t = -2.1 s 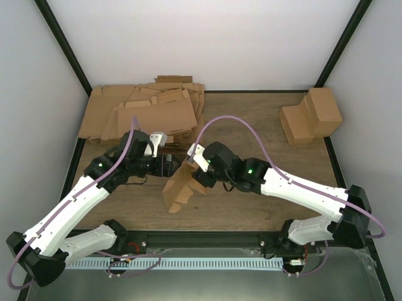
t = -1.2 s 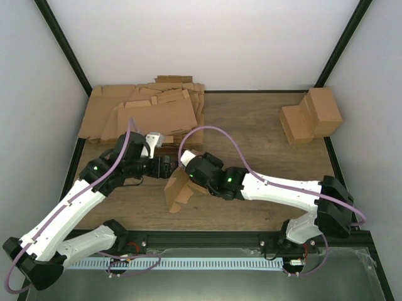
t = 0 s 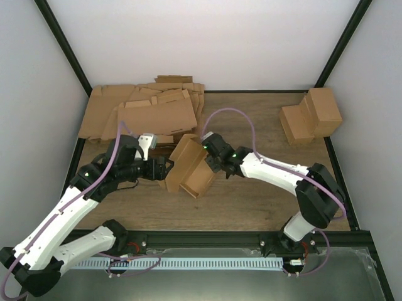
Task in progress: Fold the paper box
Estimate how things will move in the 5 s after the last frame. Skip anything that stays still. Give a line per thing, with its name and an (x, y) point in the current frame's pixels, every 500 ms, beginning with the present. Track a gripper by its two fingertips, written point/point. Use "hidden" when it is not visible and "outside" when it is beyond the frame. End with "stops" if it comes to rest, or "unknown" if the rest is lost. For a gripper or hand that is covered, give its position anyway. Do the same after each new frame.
brown cardboard box: (190, 166) (198, 172) (197, 171) (197, 170) (196, 170) (196, 170) (196, 170) (196, 170) (197, 173) stops
robot's left gripper: (155, 160)/(174, 164) (160, 174)/(177, 176) (163, 174)/(180, 175) (163, 174)/(180, 175) (162, 174)/(180, 175) (163, 171)/(180, 172) (164, 165)/(180, 166) (164, 164)/(180, 165) stops
robot's right gripper: (214, 156)/(218, 153) (219, 171)/(226, 169) (221, 174)/(225, 172) (216, 173)/(227, 169) (213, 168)/(230, 162) (213, 167)/(227, 161) (211, 168)/(223, 162) (213, 170)/(222, 165) (215, 173)/(222, 169) (213, 174)/(222, 169) (219, 184)/(225, 180)

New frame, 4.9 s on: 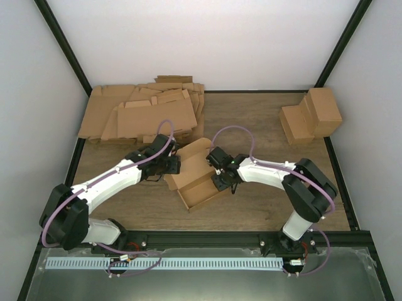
brown cardboard box: (197, 174) (197, 174) (201, 164) (202, 162) (202, 162) (202, 162) (202, 161) (202, 158) (205, 154) (208, 150) (208, 155)
robot's left gripper: (167, 163)/(180, 164) (167, 162)/(180, 163) (158, 149)/(180, 149) (155, 161)/(177, 161) (163, 163)/(177, 163) (169, 159)/(180, 159) (174, 157)/(175, 157) (180, 153)/(180, 153) (182, 148)/(183, 148) (178, 149)/(192, 151) (176, 136)/(192, 141)
robot's right gripper: (218, 183)/(225, 179) (222, 182)/(223, 181) (225, 175)/(226, 175) (217, 168)/(232, 164) (222, 146)/(242, 142) (220, 144)/(234, 141) (222, 145)/(223, 144) (220, 145)/(221, 145) (234, 143)/(234, 143) (235, 145)/(235, 145) (231, 150)/(231, 150)

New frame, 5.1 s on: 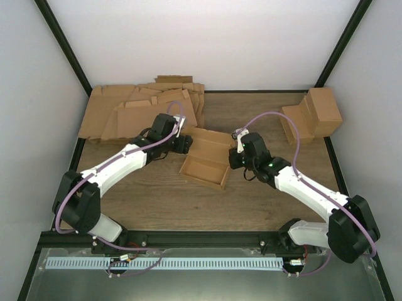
brown cardboard box: (207, 157) (207, 164) (207, 166) (207, 166) (210, 164) (215, 158) (218, 156) (220, 164) (222, 166) (222, 168) (219, 172)
robot's left gripper: (177, 136)/(192, 141) (176, 139)/(190, 143) (177, 147)/(188, 150) (177, 153)/(185, 155) (185, 160)/(185, 160) (191, 146)/(191, 146) (197, 150)/(197, 150) (197, 158)/(198, 158) (200, 159)/(201, 159) (198, 165)/(208, 165) (182, 167)/(206, 170)
robot's right gripper: (230, 151)/(230, 151) (230, 154)/(230, 154) (230, 154)/(230, 154) (230, 154)/(230, 154) (231, 155)/(231, 155) (237, 143)/(237, 143) (239, 146)/(240, 146) (238, 155)/(240, 155) (239, 159)/(241, 159) (240, 161)/(241, 161) (237, 161)/(237, 161)

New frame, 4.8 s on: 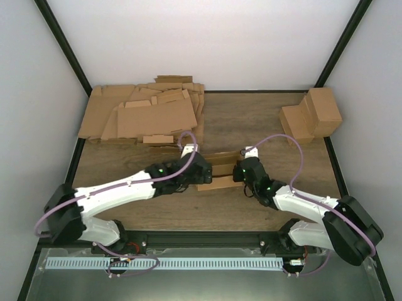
brown cardboard box: (220, 171) (218, 173) (215, 176) (215, 177) (215, 178) stops
robot's left gripper: (188, 168)/(212, 169) (189, 153)/(211, 163) (203, 150)/(217, 165) (211, 154)/(219, 164) (213, 156)/(219, 164) (214, 160)/(218, 165) (216, 164)/(216, 164) (217, 167)/(217, 168) (219, 171)/(219, 172) (219, 178)/(220, 179) (216, 177)/(223, 190)
robot's right gripper: (238, 162)/(238, 162) (234, 162)/(235, 162) (233, 163)/(234, 163) (232, 163)/(233, 163) (232, 164)/(233, 164) (231, 164)/(233, 164) (230, 164)/(234, 163) (229, 169)/(241, 167) (238, 170)/(254, 172) (250, 149)/(264, 154) (238, 154)/(247, 159)

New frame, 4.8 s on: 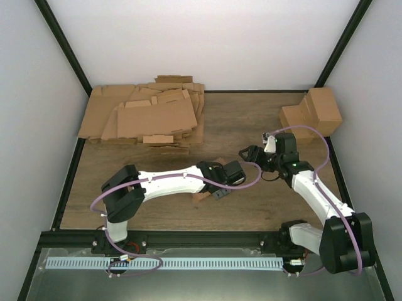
brown cardboard box: (214, 179) (214, 181) (214, 181) (214, 181) (214, 181) (214, 185) (209, 187) stops
robot's left gripper: (217, 178)/(222, 187) (219, 180)/(227, 193) (217, 177)/(229, 194) (182, 171)/(200, 175) (178, 185)/(188, 183) (187, 185)/(194, 183) (186, 177)/(193, 176) (179, 170)/(196, 171) (182, 166)/(199, 169) (188, 174)/(205, 179) (189, 181)/(205, 188)
robot's right gripper: (240, 153)/(250, 158) (234, 164)/(242, 168) (233, 173)/(240, 176) (236, 165)/(245, 167) (229, 168)/(237, 169) (228, 177)/(233, 178) (227, 189)/(234, 190) (225, 174)/(239, 175) (220, 167)/(237, 165) (215, 166)/(228, 164) (215, 170)/(221, 169)

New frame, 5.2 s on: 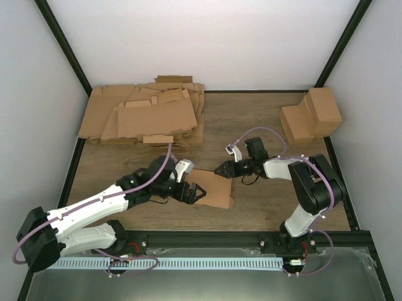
brown cardboard box: (208, 188) (211, 179) (214, 170) (214, 170) (214, 170) (211, 173) (209, 175) (209, 177) stops
robot's left gripper: (190, 186)/(206, 194) (192, 190)/(208, 197) (193, 201)/(203, 205) (202, 196)/(210, 197) (211, 190)/(219, 192) (218, 195)/(226, 197) (222, 195)/(231, 198) (225, 195)/(236, 199) (195, 176)/(210, 182) (166, 159)/(180, 161) (179, 161)/(188, 163)
robot's right gripper: (215, 172)/(221, 171) (219, 167)/(224, 167) (220, 169)/(225, 169) (221, 169)/(226, 169) (217, 163)/(222, 164) (207, 169)/(211, 169) (207, 172)/(210, 172) (209, 171)/(213, 170) (227, 153)/(235, 152) (226, 163)/(239, 162) (228, 179)/(240, 180)

